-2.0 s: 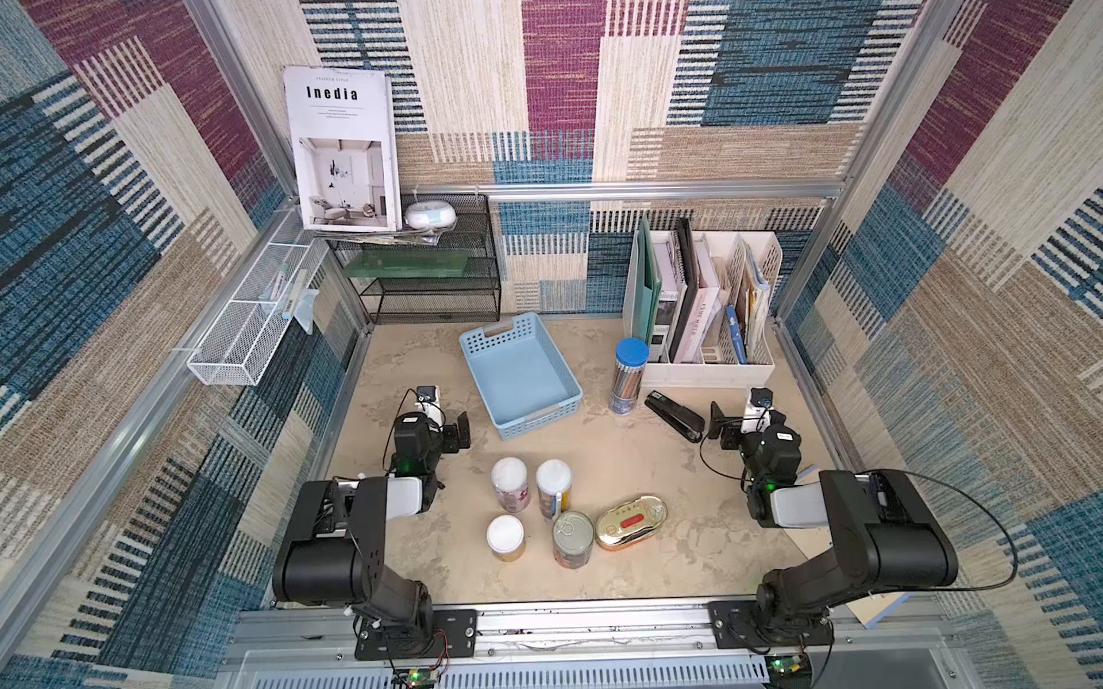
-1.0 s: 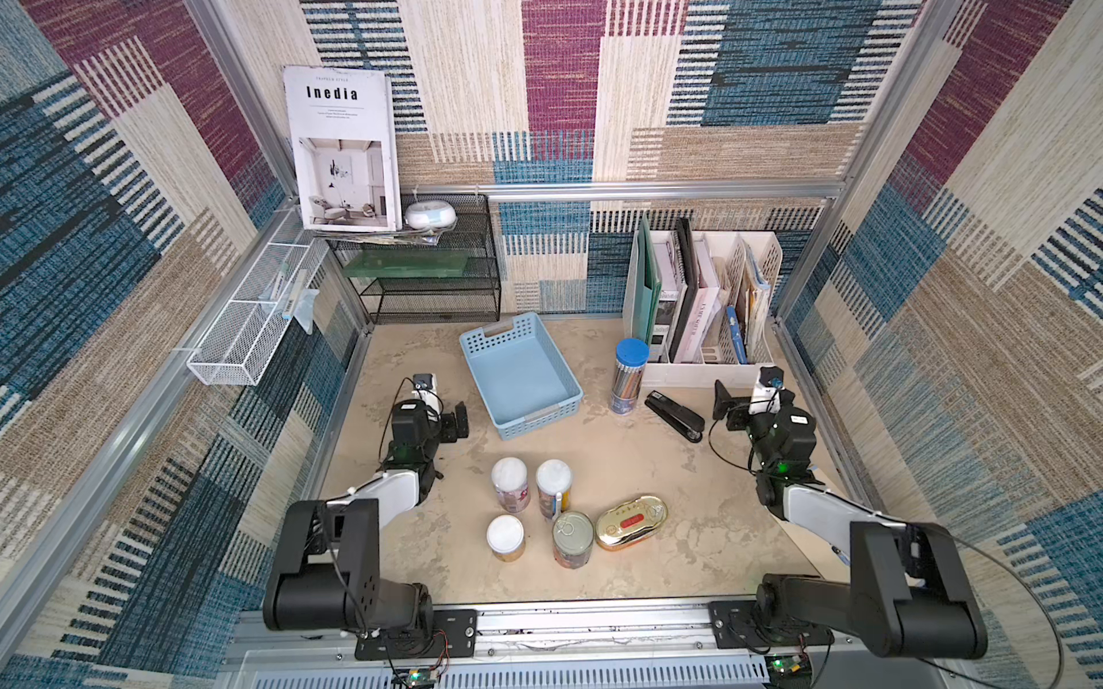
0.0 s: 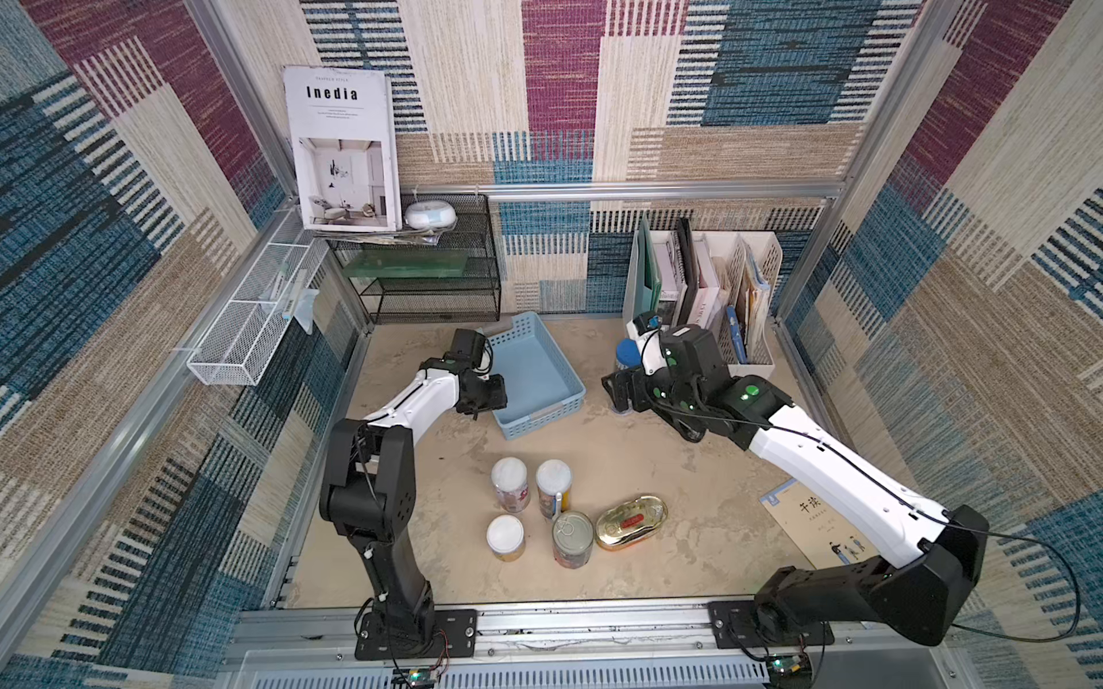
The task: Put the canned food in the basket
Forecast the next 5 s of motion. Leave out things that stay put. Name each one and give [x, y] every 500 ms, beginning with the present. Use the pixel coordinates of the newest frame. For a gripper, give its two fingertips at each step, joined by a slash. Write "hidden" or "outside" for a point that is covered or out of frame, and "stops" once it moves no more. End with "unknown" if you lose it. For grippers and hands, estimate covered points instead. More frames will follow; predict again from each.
light blue plastic basket: [521, 374] [524, 374] [557, 395] [557, 405] stops
tall yellow can with white lid: [553, 487] [553, 487] [553, 487] [553, 487] [553, 487] [553, 487] [553, 487] [551, 472] [555, 417] [575, 380] [581, 369]
robot's left gripper: [487, 404]/[507, 400] [488, 407]/[505, 405] [508, 418]/[512, 418] [504, 445]/[511, 445] [501, 456]/[517, 453] [497, 453]/[522, 449] stops
robot's right gripper: [602, 381]/[644, 366] [583, 413]/[623, 393] [582, 438]/[621, 412] [556, 496]/[589, 460] [547, 496]/[584, 464] [535, 491]/[572, 459] [541, 485]/[567, 461] [539, 465]/[565, 441] [543, 408]/[571, 384] [561, 359]/[587, 342] [567, 357]/[592, 342]

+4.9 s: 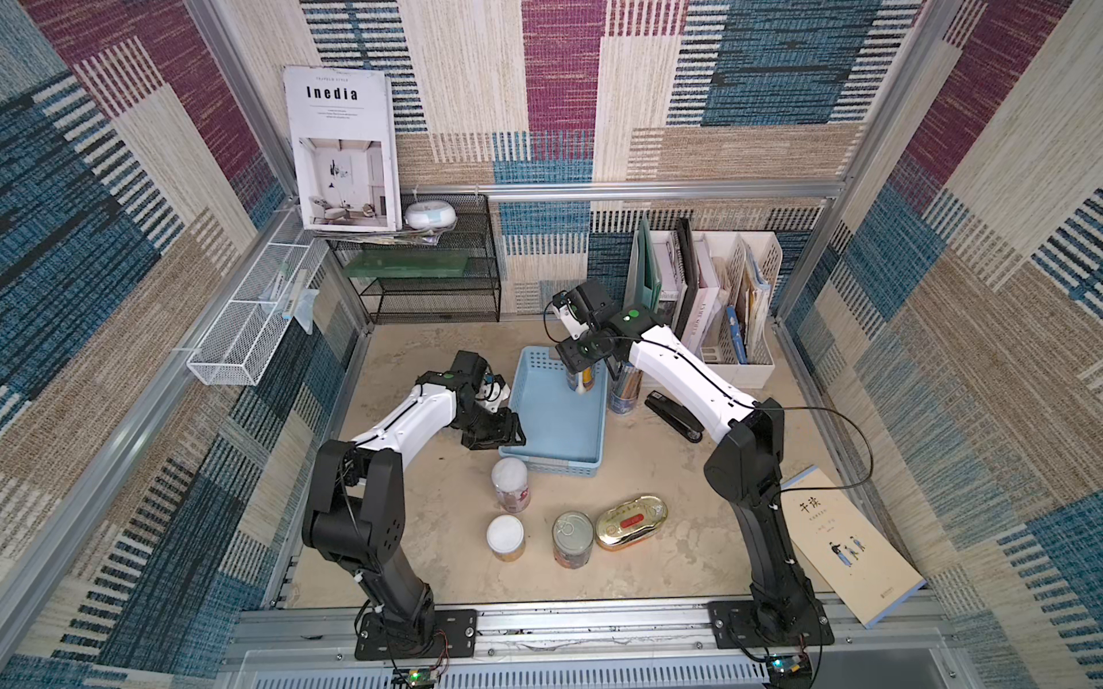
robot's left gripper: [502, 446]/[525, 443] [502, 446]/[525, 443] [502, 446]/[525, 443] [498, 445]/[528, 440] [482, 425]/[518, 426] [470, 455]/[509, 463] [465, 488]/[507, 491] [479, 491]/[520, 494] [492, 485]/[532, 489] [494, 479]/[528, 482] [487, 475]/[521, 480]
robot's right gripper: [564, 358]/[589, 342] [567, 358]/[592, 344] [570, 362]/[596, 348] [563, 357]/[599, 339] [541, 345]/[576, 325] [541, 380]/[578, 354] [565, 418]/[605, 392] [566, 421]/[605, 396] [567, 424]/[606, 399] [573, 430]/[612, 405] [575, 434]/[614, 409]

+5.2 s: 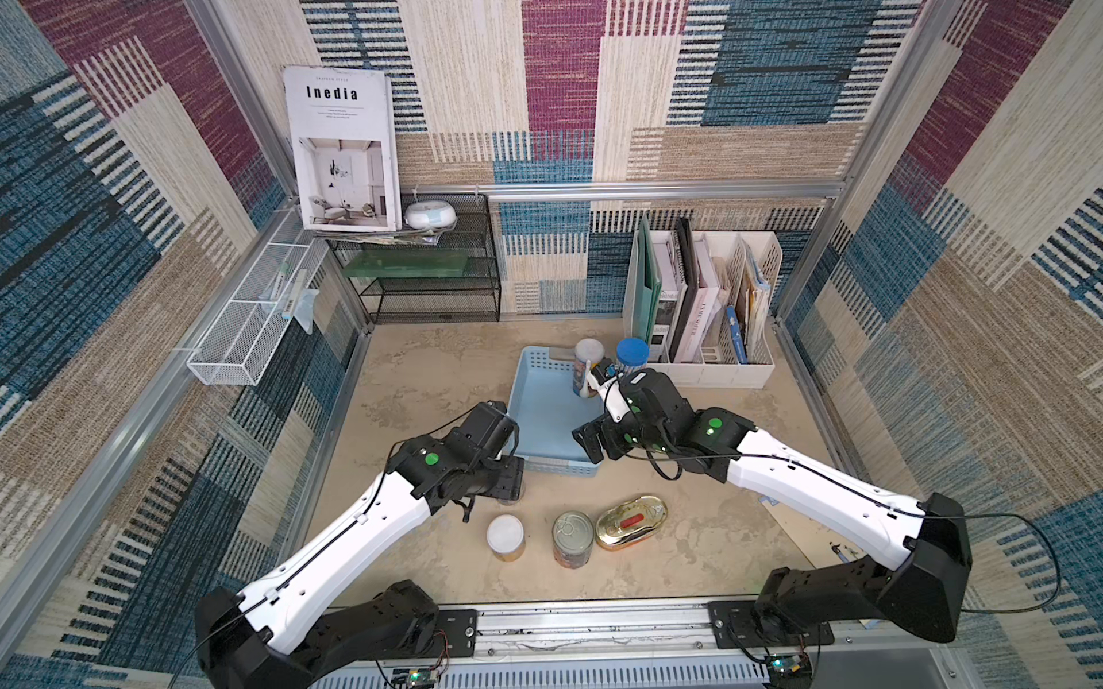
pink can with white lid: [507, 477] [515, 457] [537, 412] [544, 378] [547, 371] [540, 369] stops
robot's left gripper: [484, 472]/[519, 477] [489, 448]/[525, 457] [525, 395]/[558, 405] [530, 366]/[560, 373] [534, 363]/[562, 370] [525, 363]/[553, 369] [518, 354]/[554, 361] [490, 448]/[531, 455] [477, 508]/[518, 509] [477, 530]/[517, 530] [482, 540]/[524, 541]
robot's right gripper: [574, 434]/[613, 410] [574, 436]/[613, 411] [590, 440]/[630, 417] [604, 456]/[644, 434] [603, 461]/[643, 439] [600, 465]/[639, 443] [599, 469]/[638, 447] [594, 472]/[631, 450] [587, 473]/[623, 451] stops

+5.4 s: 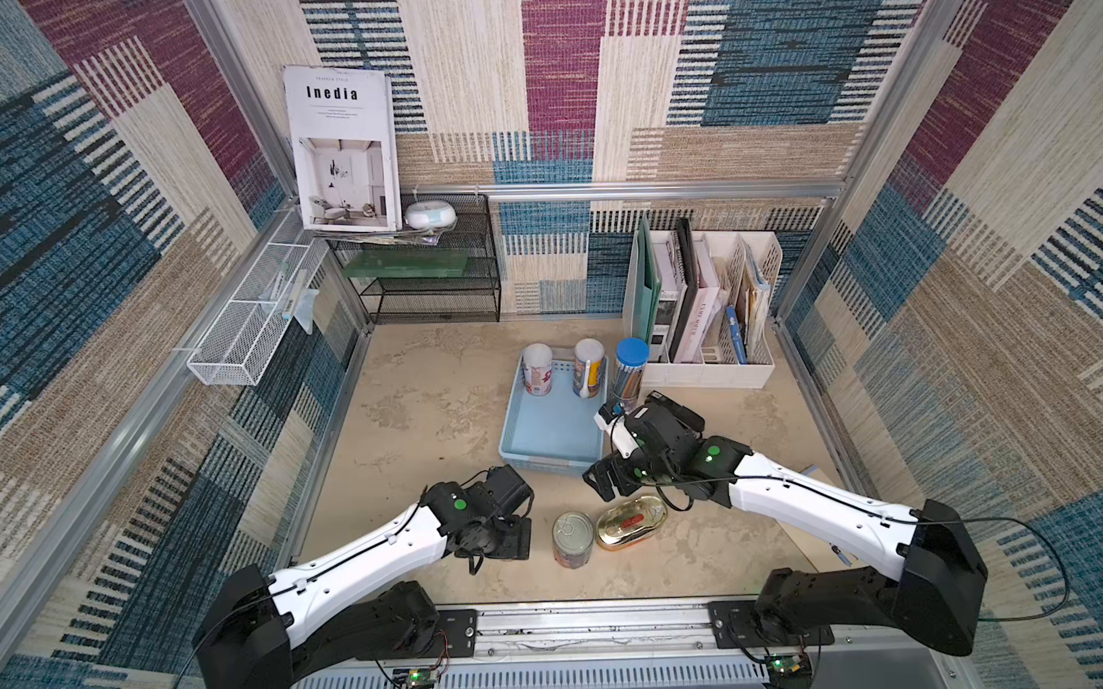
short orange can with white lid: hidden [505, 536] hidden [545, 412] [540, 412] [535, 409] stops
robot's left gripper: [482, 544]/[525, 545] [489, 535]/[523, 539] [503, 458]/[539, 468] [528, 408]/[559, 418] [526, 408]/[555, 416] [524, 404]/[551, 412] [513, 404]/[552, 413] [515, 402]/[558, 410] [497, 427]/[541, 435] [489, 449]/[532, 457] [485, 451]/[529, 459]
robot's right gripper: [585, 478]/[620, 454] [585, 479]/[621, 456] [585, 477]/[622, 454] [592, 479]/[629, 457] [597, 483]/[634, 461] [599, 487]/[637, 465] [600, 488]/[637, 466] [591, 502]/[624, 475] [576, 559]/[600, 512] [572, 566]/[595, 518] [563, 556]/[588, 510]

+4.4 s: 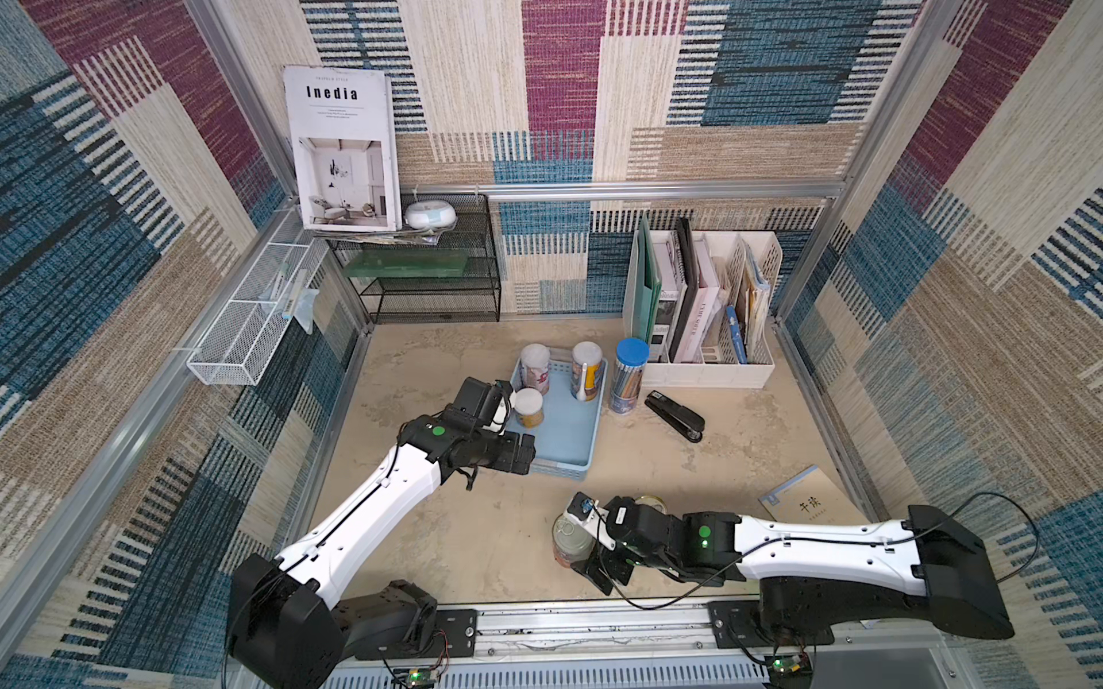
round metal pull-tab can: [572, 539] [572, 539] [572, 536] [560, 523] [545, 501] [547, 445] [564, 422] [568, 417] [571, 413] stops
robot's left gripper: [490, 447]/[533, 455] [486, 451]/[529, 459] [484, 451]/[528, 458] [484, 452]/[527, 459] [470, 449]/[514, 451] [465, 453]/[508, 453] stops
robot's right gripper: [573, 567]/[596, 518] [563, 558]/[588, 511] [561, 546]/[580, 510] [557, 530]/[578, 493] [535, 514]/[556, 473] [536, 446]/[562, 414] [549, 425]/[575, 401] [555, 419]/[579, 397] [559, 414]/[584, 394] [556, 408]/[588, 383] [585, 424]/[615, 392]

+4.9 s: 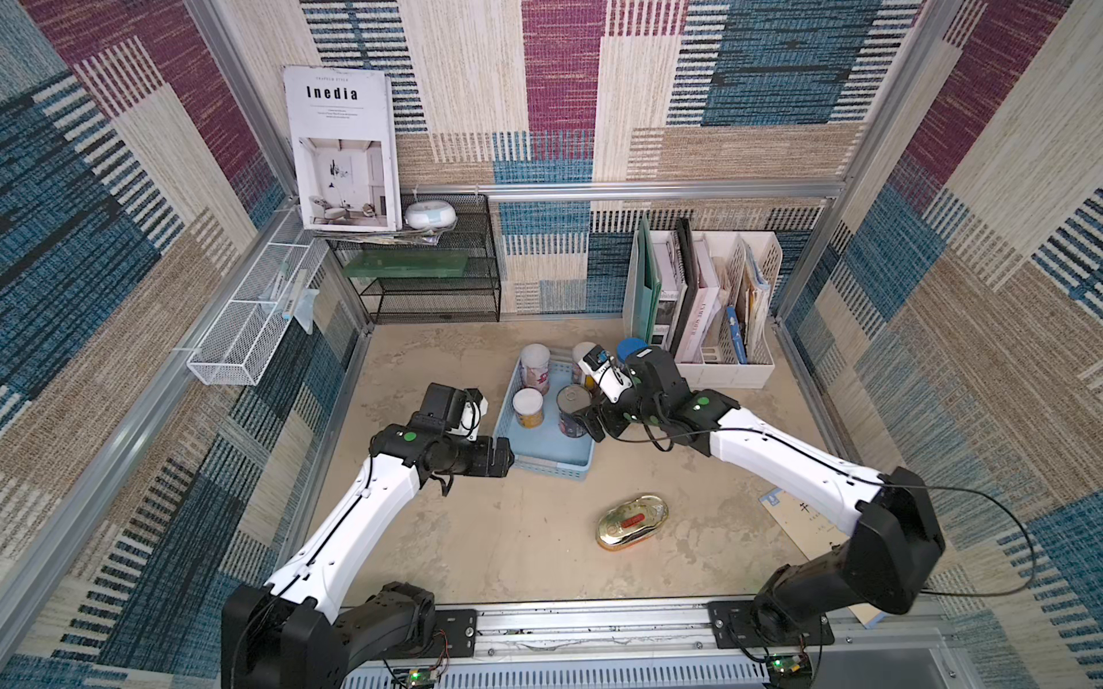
oval gold fish tin: [631, 522] [631, 522] [630, 521] [624, 516] [619, 511] [616, 512] [616, 521] [614, 525] [613, 523] stops
robot's right gripper: [573, 416]/[604, 386] [625, 494]/[647, 449] [633, 554]/[633, 499] [634, 552]/[623, 499] [634, 553]/[619, 502] [633, 547]/[622, 503] [627, 540]/[621, 506] [614, 518]/[611, 491] [614, 538]/[610, 505] [622, 547]/[615, 498] [627, 540]/[622, 500]

